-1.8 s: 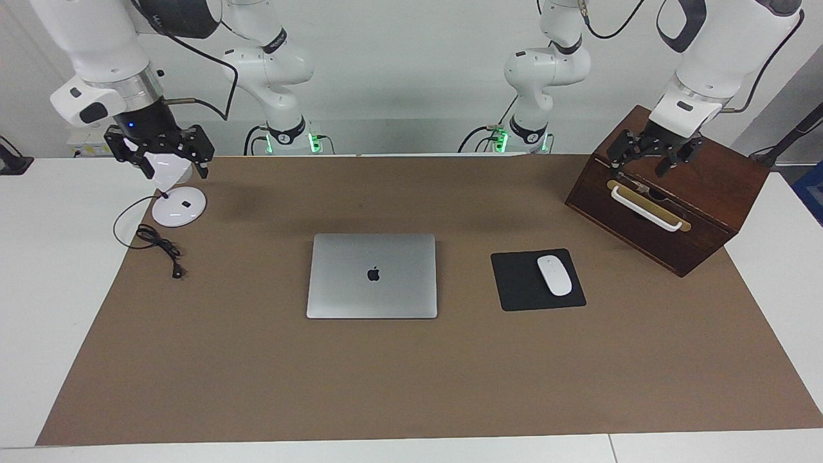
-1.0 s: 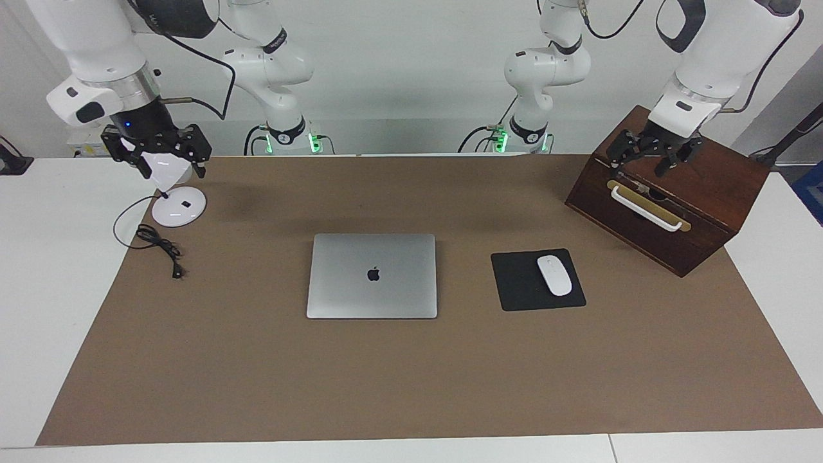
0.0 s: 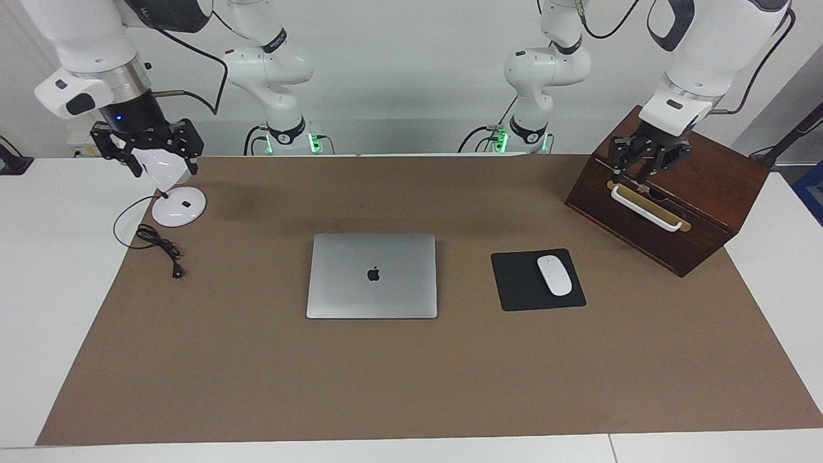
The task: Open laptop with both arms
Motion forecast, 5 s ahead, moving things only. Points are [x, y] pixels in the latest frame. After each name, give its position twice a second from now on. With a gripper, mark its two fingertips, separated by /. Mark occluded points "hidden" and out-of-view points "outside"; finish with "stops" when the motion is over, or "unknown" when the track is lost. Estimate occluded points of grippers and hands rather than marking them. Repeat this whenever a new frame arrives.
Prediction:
robot's left gripper: [615, 179]/[640, 179] [632, 184]/[633, 184] [632, 195]/[633, 195] [602, 218]/[602, 218] [563, 216]/[564, 217] [525, 214]/[525, 214] [491, 213]/[491, 213] [468, 224]/[468, 224] [449, 225]/[450, 225] [438, 229]/[439, 229] [434, 231]/[435, 231]
robot's right gripper: [141, 174]/[192, 172] [144, 186]/[195, 184] [158, 200]/[206, 198] [183, 210]/[225, 207] [234, 226]/[267, 224] [277, 232]/[302, 233] [311, 229]/[330, 231] [326, 223]/[341, 229] [339, 222]/[353, 229] [339, 226]/[353, 234] [341, 231]/[355, 238]

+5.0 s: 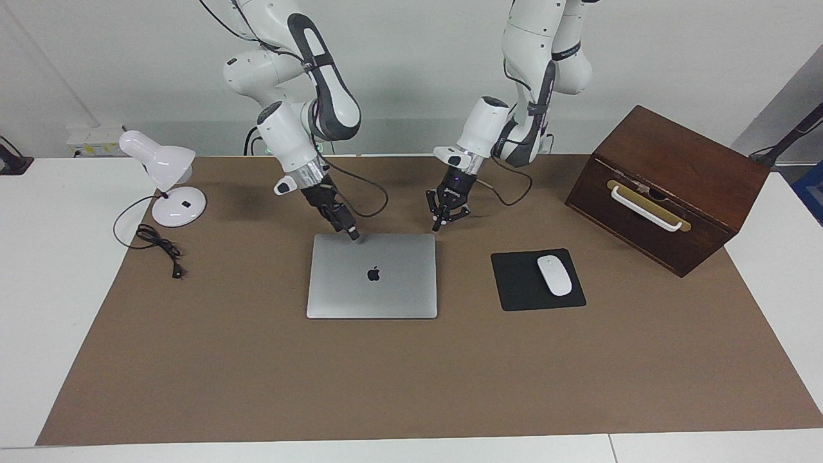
robot's left gripper: [434, 231]/[435, 232] [431, 237]/[431, 237] [428, 242]/[428, 242] [426, 247]/[426, 247] stops
robot's right gripper: [341, 231]/[355, 238] [341, 234]/[356, 242] [341, 234]/[356, 242] [341, 234]/[356, 242] [342, 236]/[358, 243] [345, 241]/[361, 249] [354, 247]/[370, 253] [364, 252]/[381, 255] [359, 270]/[377, 272] [354, 289]/[372, 290] [344, 304]/[360, 304]

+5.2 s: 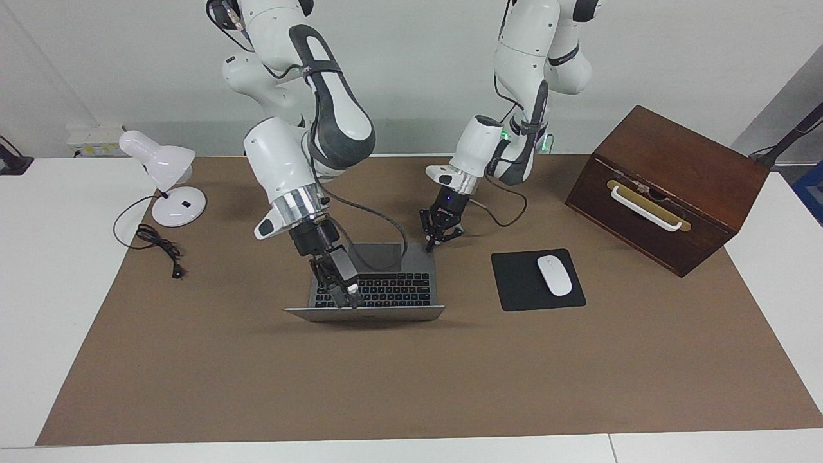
robot's left gripper: [428, 252]/[429, 252] [428, 252]/[429, 252] [431, 253]/[431, 254] [435, 256]/[436, 256] [448, 251]/[448, 251] [472, 243]/[473, 243] [510, 229]/[515, 230] [528, 216]/[553, 221] [569, 200]/[609, 203] [602, 176]/[643, 176] [620, 155]/[662, 154]
robot's right gripper: [343, 306]/[358, 306] [394, 269]/[407, 263] [333, 272]/[352, 248] [194, 277]/[235, 255] [165, 213]/[220, 200] [175, 145]/[229, 141] [185, 134]/[231, 134] [178, 149]/[226, 149] [173, 153]/[222, 154] [165, 160]/[215, 162] [155, 168]/[205, 170]

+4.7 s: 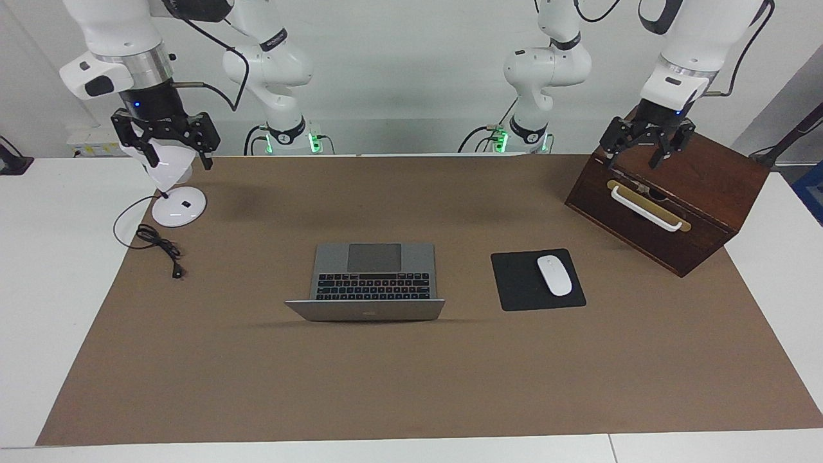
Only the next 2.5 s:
robot's right gripper: [157, 164]/[207, 167] [155, 170]/[205, 173] [168, 170]/[217, 171] [189, 170]/[235, 169] stops

